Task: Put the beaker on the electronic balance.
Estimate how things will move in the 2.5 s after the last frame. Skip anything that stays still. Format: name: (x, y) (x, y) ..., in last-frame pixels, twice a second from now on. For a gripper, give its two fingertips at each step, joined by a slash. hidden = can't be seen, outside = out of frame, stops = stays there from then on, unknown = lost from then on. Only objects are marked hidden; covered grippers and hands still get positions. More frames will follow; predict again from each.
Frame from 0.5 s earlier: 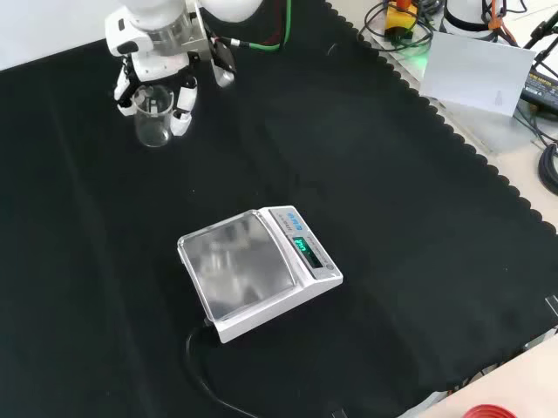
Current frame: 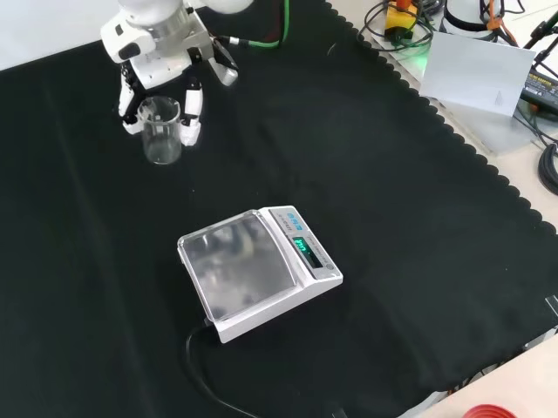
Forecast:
clear glass beaker: (160, 130) (187, 164) (211, 211) (231, 213) (245, 214) (249, 220)
robot gripper: (136, 129)/(186, 139) (160, 165)/(212, 173) (185, 217)/(237, 219) (205, 219)/(255, 220) (220, 222)/(269, 220) (225, 229)/(274, 226)

